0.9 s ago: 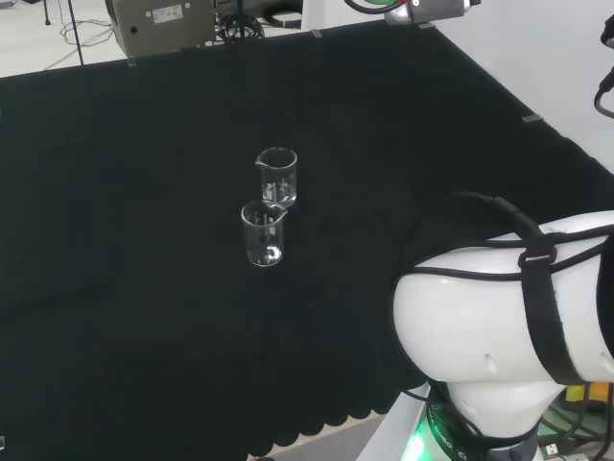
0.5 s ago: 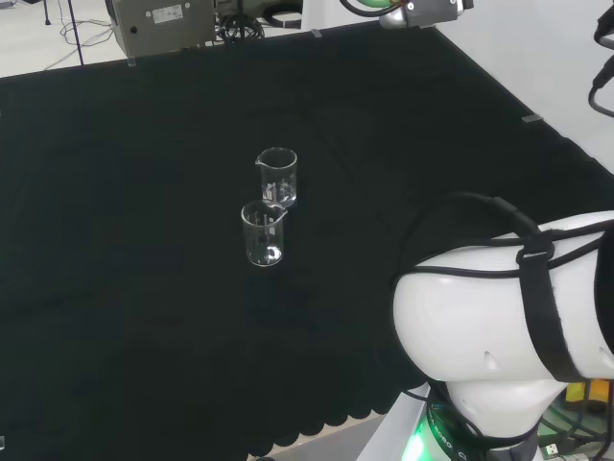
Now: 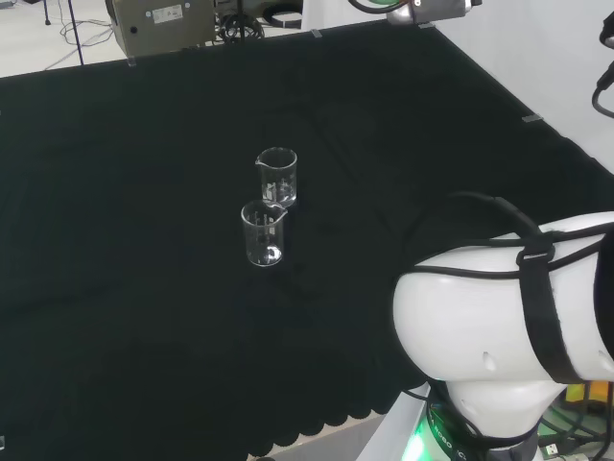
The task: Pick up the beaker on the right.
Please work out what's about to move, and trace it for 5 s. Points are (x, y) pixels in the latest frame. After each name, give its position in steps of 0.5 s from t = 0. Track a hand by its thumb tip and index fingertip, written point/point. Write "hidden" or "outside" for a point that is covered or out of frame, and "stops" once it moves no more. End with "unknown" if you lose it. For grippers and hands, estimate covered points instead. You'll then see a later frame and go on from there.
white and black robot hand: outside (330, 7)/(356, 0) (326, 40)/(346, 8) (319, 88)/(332, 40) (306, 126)/(314, 79) (290, 153)/(293, 107) (283, 168)/(282, 122) (281, 176)/(278, 129) (278, 184)/(274, 136) (275, 187)/(270, 141) (270, 187)/(265, 143)

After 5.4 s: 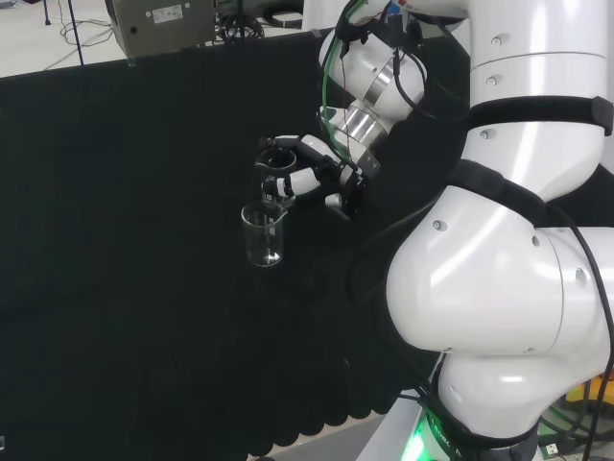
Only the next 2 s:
clear glass beaker: (278, 178) (278, 178) (281, 172) (287, 162) (292, 153)
white and black robot hand: (267, 186)/(262, 145) (262, 188)/(259, 149) (262, 183)/(261, 146) (267, 176)/(268, 139) (271, 168)/(274, 131)

